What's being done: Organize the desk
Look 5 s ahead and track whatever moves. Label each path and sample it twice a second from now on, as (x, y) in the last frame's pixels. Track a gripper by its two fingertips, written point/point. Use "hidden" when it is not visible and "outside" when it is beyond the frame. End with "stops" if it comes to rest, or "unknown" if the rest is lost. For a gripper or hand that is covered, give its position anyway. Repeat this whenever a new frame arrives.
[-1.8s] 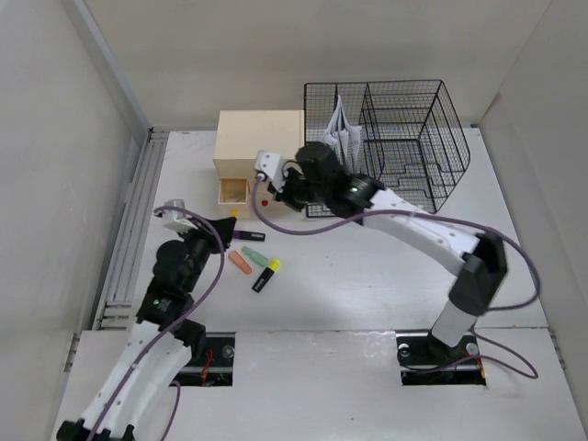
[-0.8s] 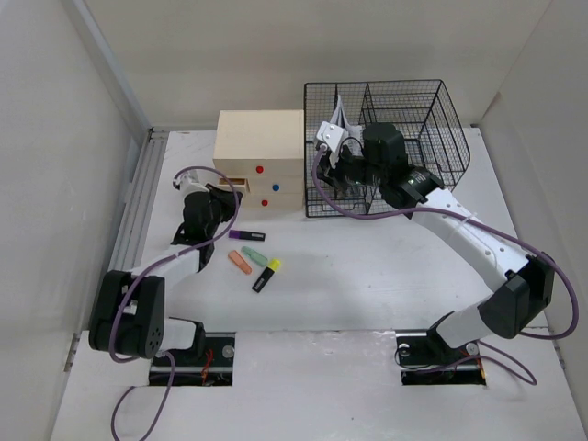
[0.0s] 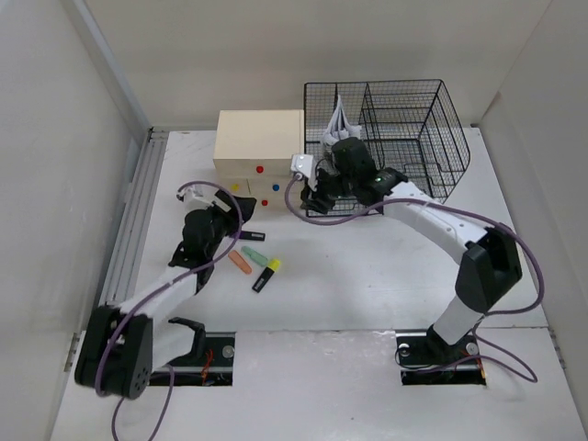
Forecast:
robot's left gripper: (238, 210)/(252, 198) (215, 221)/(230, 211) (223, 229)/(230, 223) (261, 219)/(262, 218) (279, 187)/(283, 180) (274, 193)/(278, 186) (271, 198)/(276, 191) (272, 197)/(277, 190) (270, 189)/(275, 184) (273, 188)/(275, 184) (271, 196)/(274, 192)
robot's right gripper: (299, 207)/(301, 195) (278, 209)/(278, 197) (276, 203)/(276, 195) (309, 149)/(309, 149) (336, 146)/(336, 146) (338, 147)/(338, 147) (338, 147)/(338, 147) (335, 150)/(335, 150) stops

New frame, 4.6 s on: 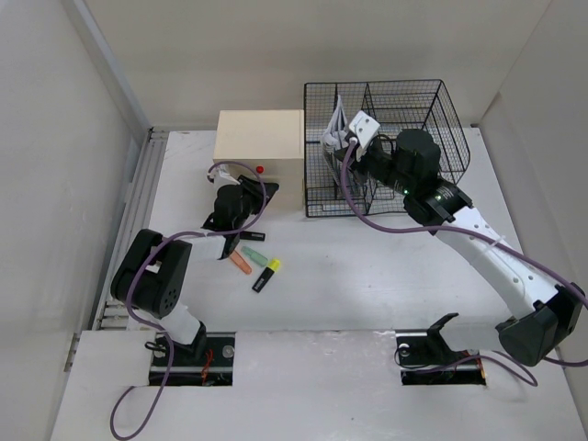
robot's left gripper: (273, 188)/(275, 184) (271, 199)/(274, 196) (268, 212)/(273, 205) (266, 218)/(270, 216) (204, 209)/(209, 212) (169, 226)/(196, 226) (152, 230)/(180, 225) stops
robot's right gripper: (334, 152)/(334, 152) (332, 154)/(332, 154) (330, 155)/(330, 155) (320, 181)/(324, 168) (290, 249)/(286, 238) (274, 285)/(265, 273) (268, 284)/(259, 273) (266, 282)/(260, 276) (270, 283)/(266, 276) (251, 214)/(252, 204) (279, 187)/(281, 178)

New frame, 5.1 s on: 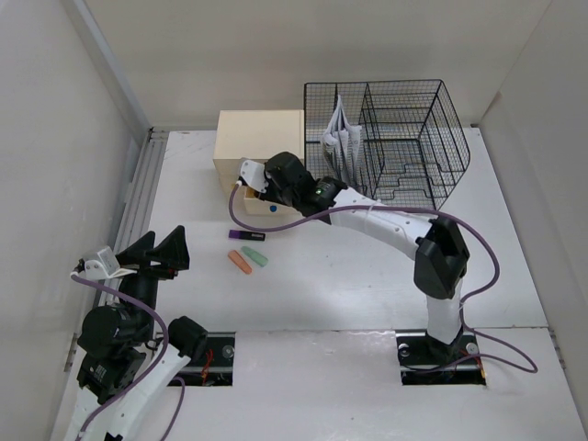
black highlighter with purple cap: (247, 235) (247, 235) (247, 235) (247, 235) (247, 235) (247, 235) (251, 239) (259, 246) (265, 249) (261, 222) hidden
small green highlighter: (254, 256) (254, 256) (254, 256) (254, 256) (255, 257) (257, 258) (258, 259) (263, 264) stops
robot's left gripper: (152, 230)/(180, 225) (152, 230)/(180, 225) (152, 231)/(180, 225) (157, 228)/(189, 226) stops
robot's right gripper: (278, 189)/(282, 177) (265, 194)/(265, 194) (238, 234)/(238, 229) (233, 231)/(234, 222) (238, 243)/(239, 231) (237, 248)/(238, 232) (241, 256)/(241, 243) (248, 254)/(248, 247) (251, 256)/(251, 249) (237, 229)/(237, 221) (254, 200)/(255, 192)

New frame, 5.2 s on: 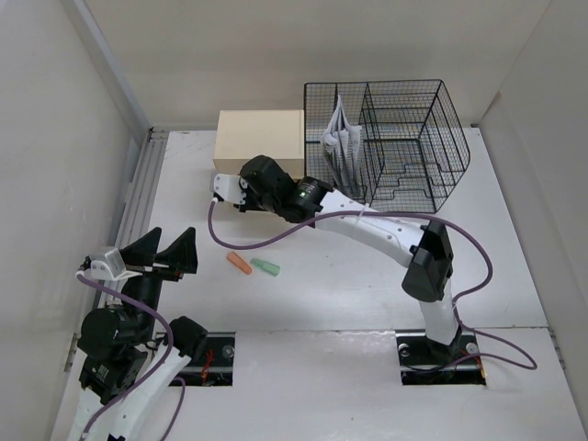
robot's left gripper: (158, 226)/(192, 226) (158, 227)/(191, 226) (158, 227)/(191, 226) (158, 227)/(191, 226) (158, 227)/(191, 226) (158, 227)/(191, 226) (158, 227)/(191, 226) (158, 227)/(191, 226) (159, 226)/(191, 226) (227, 232)/(228, 231) (250, 213)/(260, 203)
robot's right gripper: (258, 193)/(259, 185) (266, 185)/(268, 177) (262, 185)/(262, 185) (263, 197)/(263, 197) (261, 204)/(261, 204) (263, 189)/(263, 189) (250, 220)/(250, 220) (263, 196)/(263, 196) (272, 184)/(272, 184) (290, 177)/(291, 174) (330, 159)/(337, 147)

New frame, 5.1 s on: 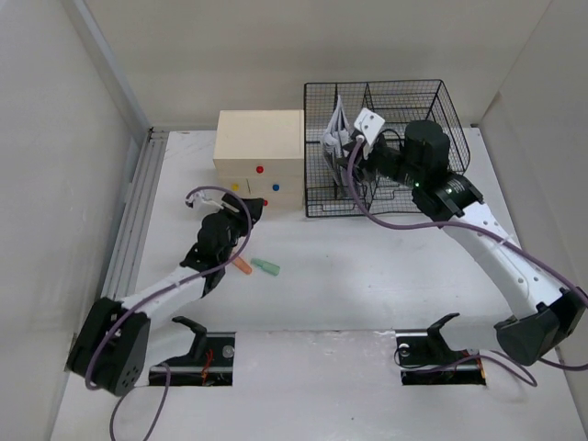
robot's left gripper: (250, 209)/(260, 199) (256, 214)/(263, 205) (260, 208)/(267, 200) (262, 203)/(265, 199) (263, 203)/(266, 199) (262, 219)/(265, 215) (263, 234)/(276, 220) (230, 204)/(232, 204) (213, 223)/(233, 227) (209, 222)/(232, 229) (204, 223)/(227, 230)
robot's right gripper: (334, 159)/(340, 148) (336, 158)/(342, 148) (335, 160)/(341, 150) (335, 160)/(341, 150) (335, 161)/(340, 151) (333, 163)/(337, 153) (326, 172)/(332, 158) (303, 200)/(303, 200) (275, 275)/(276, 263) (258, 278)/(263, 263) (260, 273)/(266, 259)

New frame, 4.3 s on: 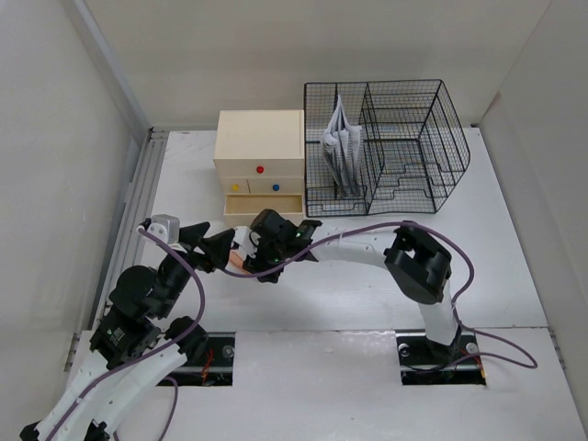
robot's left gripper: (210, 222)/(233, 228) (204, 223)/(227, 230) (202, 223)/(226, 230) (201, 223)/(225, 230) (200, 223)/(224, 229) (199, 222)/(223, 228) (199, 222)/(223, 228) (199, 222)/(223, 228) (196, 224)/(220, 229) stops
robot's right gripper: (260, 280)/(263, 266) (258, 271)/(264, 257) (263, 267)/(266, 261) (265, 254)/(267, 247) (267, 204)/(268, 196) (271, 194)/(272, 187) (270, 205)/(271, 196) (264, 213)/(266, 201) (223, 270)/(228, 260) (233, 268)/(241, 259) (237, 264)/(241, 259)

